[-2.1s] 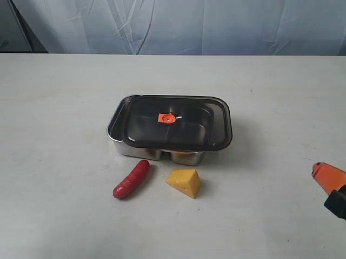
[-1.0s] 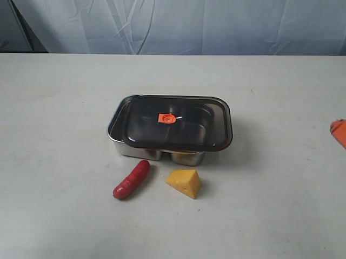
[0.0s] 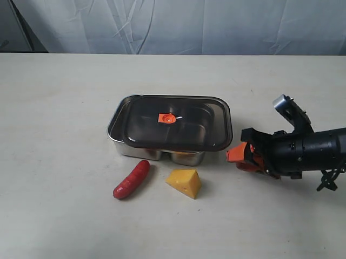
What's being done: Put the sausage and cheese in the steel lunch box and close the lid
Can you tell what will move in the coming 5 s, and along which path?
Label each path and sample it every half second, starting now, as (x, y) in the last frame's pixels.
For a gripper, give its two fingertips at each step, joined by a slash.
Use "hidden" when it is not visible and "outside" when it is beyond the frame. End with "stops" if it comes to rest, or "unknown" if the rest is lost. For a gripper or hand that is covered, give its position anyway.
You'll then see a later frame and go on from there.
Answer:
dark translucent lid with orange valve: (177, 122) (177, 122) (177, 122) (196, 99) (219, 69) (250, 54) (298, 101) (301, 146) (289, 164) (288, 175) (288, 175)
robot's right gripper: (225, 156)/(238, 164) (217, 131)/(243, 147) (213, 125)/(230, 139) (206, 121)/(209, 126) (206, 84)/(208, 88) (301, 36)/(311, 32) (339, 102)/(345, 93) (314, 183)/(314, 171) (282, 196)/(295, 176) (225, 186)/(259, 165) (176, 179)/(207, 170)

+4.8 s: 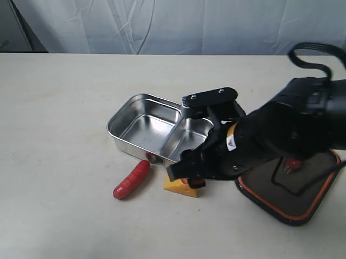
steel two-compartment lunch box: (162, 132) (159, 127) (158, 124) stops
red sausage: (132, 180) (132, 180) (132, 180) (132, 180) (132, 180) (131, 180) (131, 179) (128, 173) (119, 123) (137, 108) (137, 118)
robot's right gripper: (184, 177)/(216, 166) (171, 171)/(199, 159) (206, 156)/(206, 156) (161, 161)/(171, 159) (103, 174)/(139, 173) (108, 180)/(143, 180) (116, 188)/(145, 186) (129, 195)/(146, 188) (138, 106)/(155, 99) (143, 118)/(157, 112) (146, 130)/(176, 115)

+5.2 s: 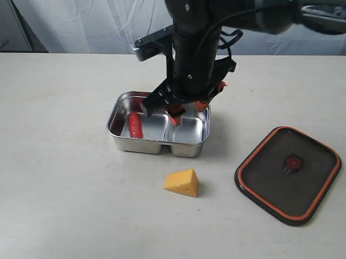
yellow cheese wedge: (183, 183) (183, 183) (183, 184) (174, 163) (170, 121) (186, 117) (186, 132) stops
robot's right gripper: (173, 123)/(198, 108) (202, 191)/(229, 162) (175, 198)/(201, 168) (174, 199)/(188, 184) (167, 110)/(184, 100) (175, 116)/(190, 108) (173, 116)/(197, 104) (198, 76)/(231, 67) (247, 143)/(281, 132) (222, 177)/(251, 169) (219, 177)/(249, 170)

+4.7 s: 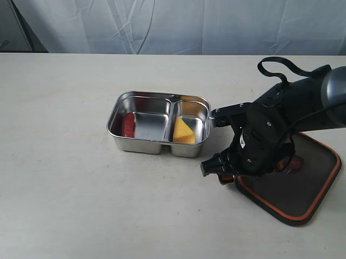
dark translucent lid with orange valve: (288, 175) (287, 174) (280, 157) (277, 115) (207, 100) (141, 92) (103, 111) (124, 145) (142, 180) (111, 165) (115, 109)
robot's left gripper: outside outside outside outside outside outside outside outside outside/(12, 145) (9, 93)/(29, 146) outside/(3, 135)
robot's right gripper: (222, 179)/(251, 172) (221, 183)/(248, 176) (230, 175)/(237, 173) (222, 127)/(231, 125) (177, 129)/(185, 127) (100, 108)/(109, 105) (93, 215)/(97, 194) (122, 250)/(124, 229) (124, 246)/(130, 235) (80, 194)/(88, 192) (69, 78)/(79, 82)

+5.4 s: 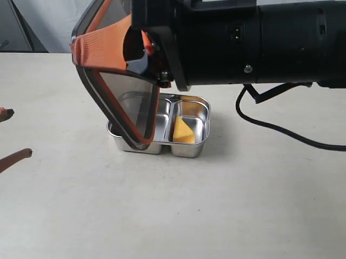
dark translucent lid with orange valve: (122, 64) (124, 77) (112, 61) (100, 45) (87, 54) (77, 49) (78, 41) (80, 40) (89, 38) (112, 30) (130, 27)
robot's left gripper: outside/(8, 138) outside/(8, 138) outside/(8, 138) outside/(8, 138) outside/(6, 135) outside/(12, 131) outside/(5, 131) outside (31, 57)/(49, 91) (51, 62)/(62, 81) (5, 33)/(18, 44)
robot's right gripper: (73, 50)/(83, 54) (69, 76)/(79, 78) (100, 47)/(111, 47) (29, 18)/(44, 22) (40, 42)/(51, 46) (24, 10)/(30, 15) (30, 5)/(32, 8) (38, 13)/(41, 15) (26, 13)/(29, 16) outside outside/(38, 122)

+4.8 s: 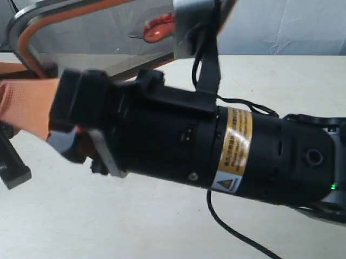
dark translucent lid with orange valve: (130, 27) hidden hidden (52, 88) (55, 96) (61, 124) (66, 152) (70, 172) (68, 166) (75, 165) (70, 159)
robot's left gripper: (27, 47)/(39, 59) outside outside outside outside outside outside outside outside stops
robot's right gripper: outside/(21, 103) (78, 89)/(117, 105) (212, 32)/(219, 38) (214, 50)/(215, 50) (171, 76)/(171, 76) (180, 81)/(180, 81) (159, 110)/(159, 110) (161, 118)/(161, 118) (151, 119)/(167, 130) (128, 133)/(147, 143) (114, 122)/(123, 129)

